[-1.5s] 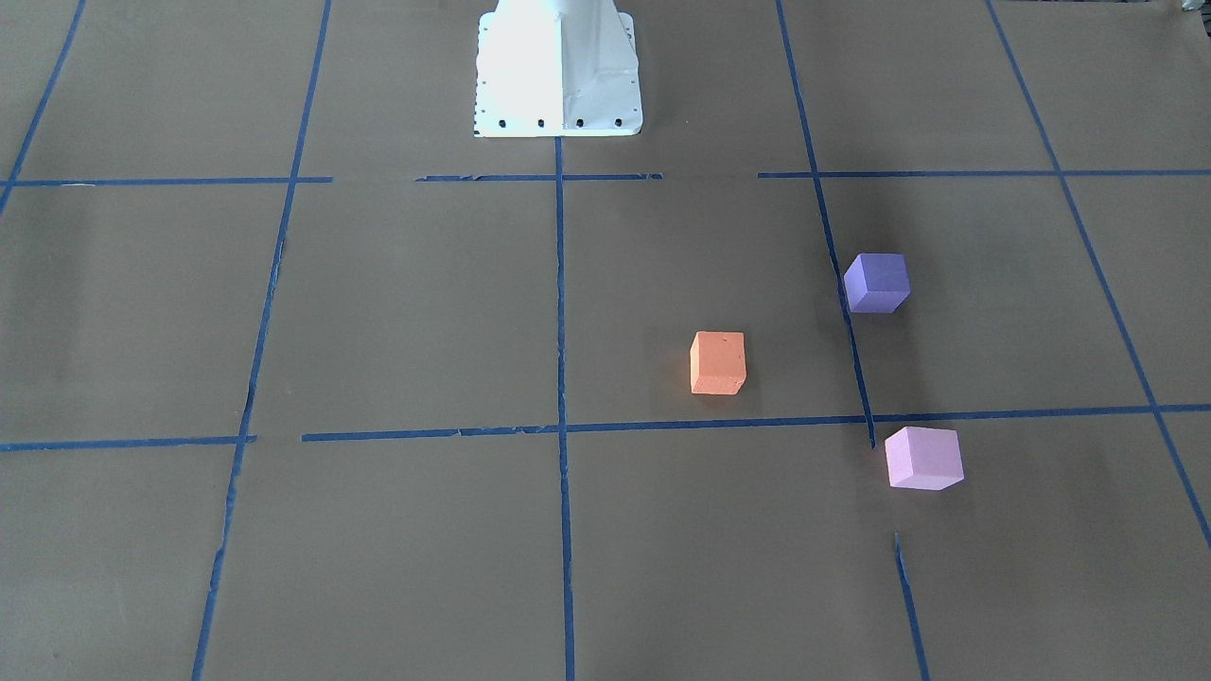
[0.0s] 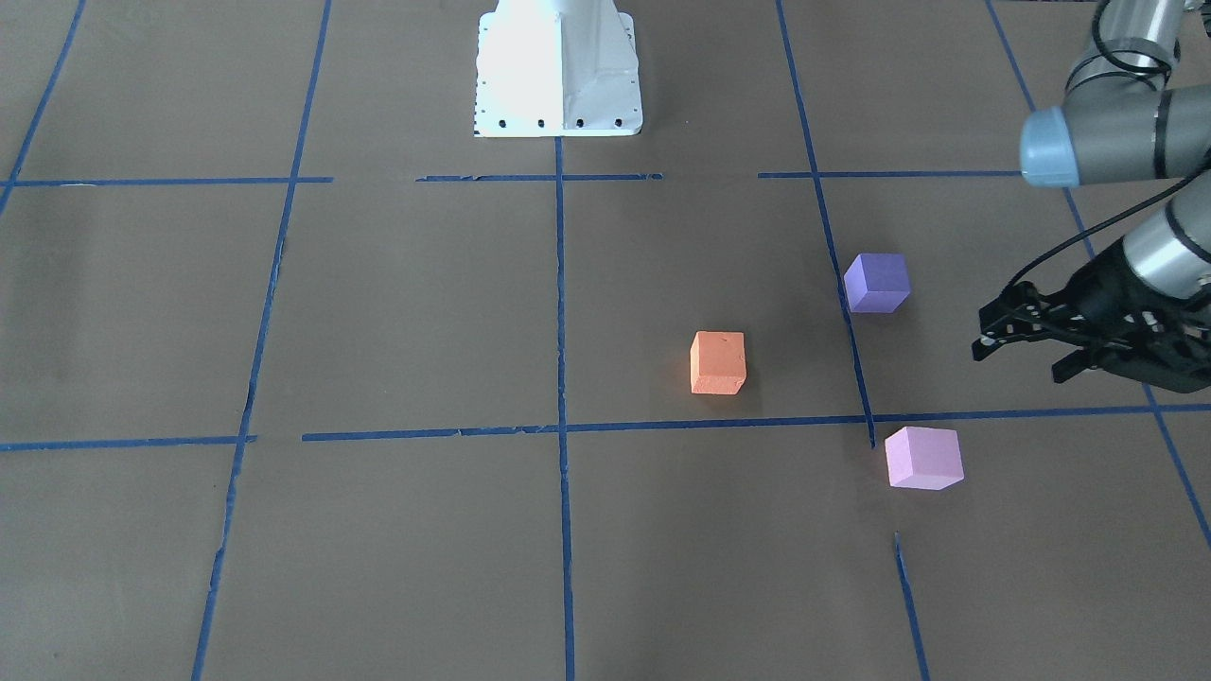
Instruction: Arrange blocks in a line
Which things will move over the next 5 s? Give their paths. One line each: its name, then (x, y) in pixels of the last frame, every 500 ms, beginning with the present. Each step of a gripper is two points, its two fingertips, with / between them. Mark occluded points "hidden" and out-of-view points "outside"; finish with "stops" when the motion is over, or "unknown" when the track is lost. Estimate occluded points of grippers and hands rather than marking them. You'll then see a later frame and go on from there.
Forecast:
orange block: (717, 363) (717, 363) (717, 363) (718, 363) (747, 362) (807, 367) (883, 374) (918, 375) (889, 356) stops
robot's left gripper: (1052, 377)/(978, 355) (829, 380)/(757, 370) (758, 384)/(689, 380) (749, 379)/(684, 377) (742, 379)/(701, 378) (887, 385)/(846, 384) (941, 393)/(900, 393) (930, 387)/(890, 387) (902, 371)/(862, 369) (950, 368)/(884, 365) (1178, 364)/(1098, 349)

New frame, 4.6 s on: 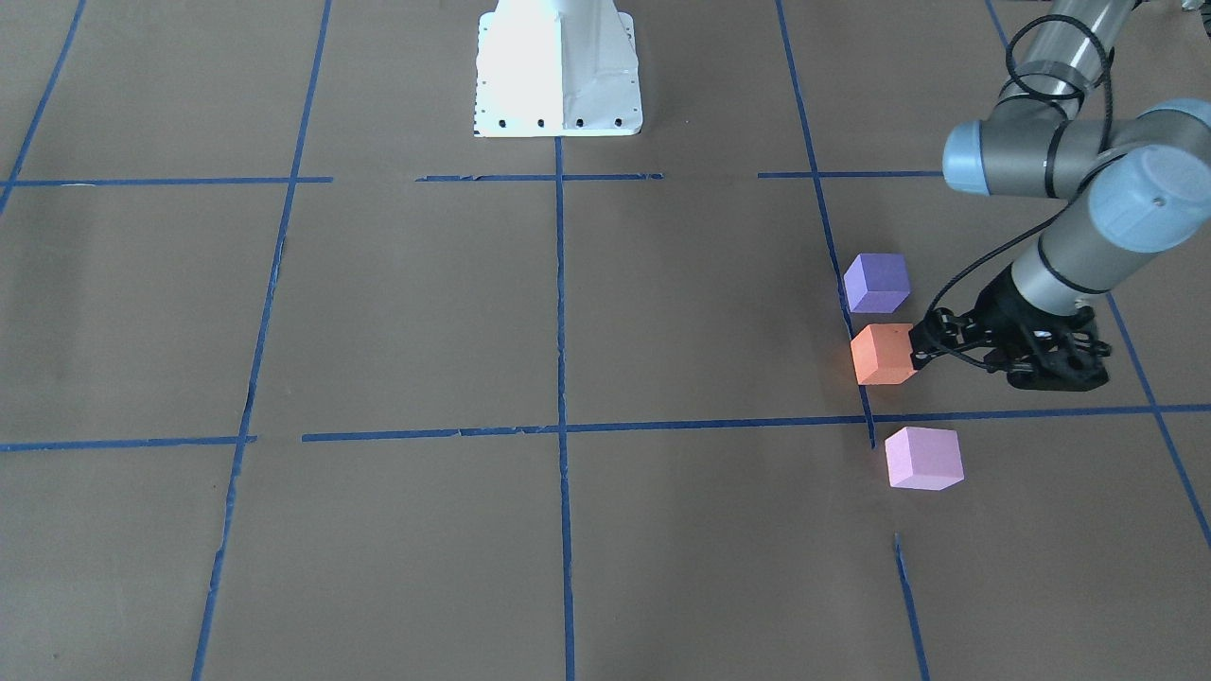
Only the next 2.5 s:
robot's left gripper: (980, 369)/(913, 366) outside/(1162, 337) outside stops

